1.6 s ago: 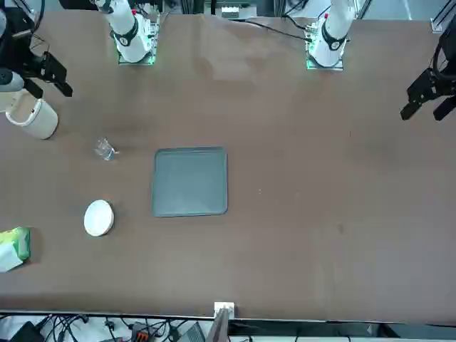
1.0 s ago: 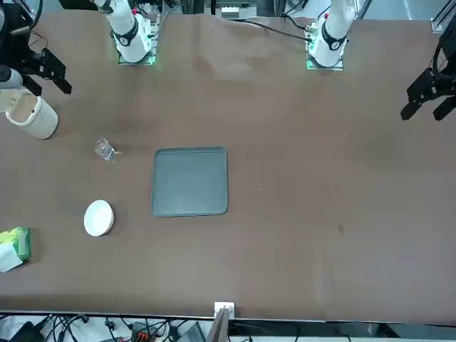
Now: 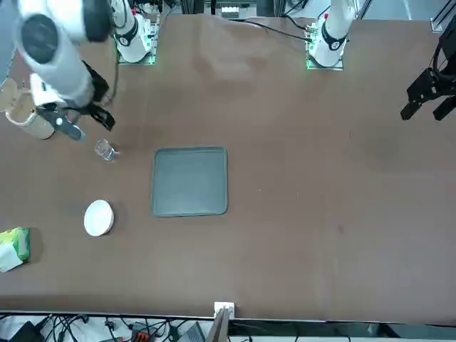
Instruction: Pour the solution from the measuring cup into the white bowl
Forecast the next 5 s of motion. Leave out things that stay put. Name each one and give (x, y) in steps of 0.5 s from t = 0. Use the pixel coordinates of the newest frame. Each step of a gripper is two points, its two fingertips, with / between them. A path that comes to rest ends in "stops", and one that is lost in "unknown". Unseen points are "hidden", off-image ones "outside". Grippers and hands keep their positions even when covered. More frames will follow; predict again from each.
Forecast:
left gripper: (111, 128)/(90, 116) (117, 140)/(104, 127) (123, 151)/(119, 137) (128, 162)/(127, 145) (121, 167)/(120, 146) (114, 168)/(113, 146) (111, 167)/(110, 145) (109, 164)/(108, 145) (107, 165)/(107, 147) (106, 172)/(105, 153) (105, 188)/(104, 169)

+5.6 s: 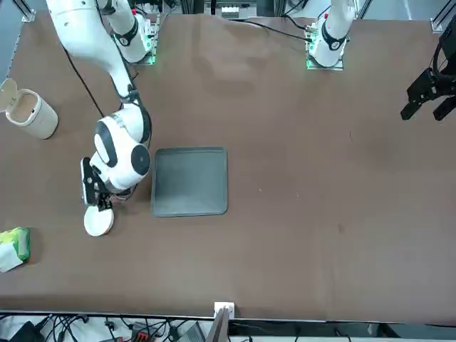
clear measuring cup: hidden hidden hidden hidden (109, 197) (109, 202) (110, 208) (100, 210) (96, 211) (91, 209) (85, 206)
left gripper: (104, 207)/(103, 188) (105, 214)/(104, 195) (106, 217)/(105, 198) (107, 215)/(106, 195) (109, 214)/(108, 193) (111, 217)/(109, 196) (114, 221)/(110, 200) (105, 221)/(101, 200) (102, 224)/(99, 202) (97, 222)/(95, 200) (91, 219)/(90, 196)

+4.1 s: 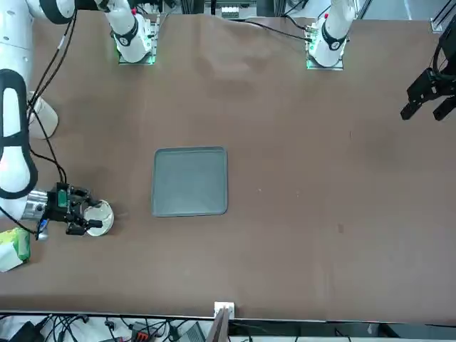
clear measuring cup: (95, 212) (90, 208) (84, 205) (79, 202) hidden hidden (100, 145) (101, 145) (102, 148) (103, 149) hidden
left gripper: (102, 224)/(99, 202) (96, 221)/(94, 199) (89, 218)/(88, 196) (86, 212)/(85, 189) (89, 195)/(88, 174) (93, 179)/(91, 160) (101, 167)/(100, 148) (106, 161)/(105, 142) (107, 166)/(108, 143) (116, 172)/(116, 147) (119, 174)/(119, 150)

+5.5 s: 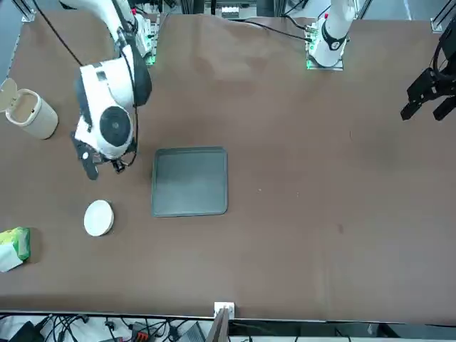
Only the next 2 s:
left gripper: (120, 172)/(113, 150) (105, 165)/(91, 146) (92, 148)/(74, 137) (80, 131)/(56, 128) (71, 119)/(43, 121)

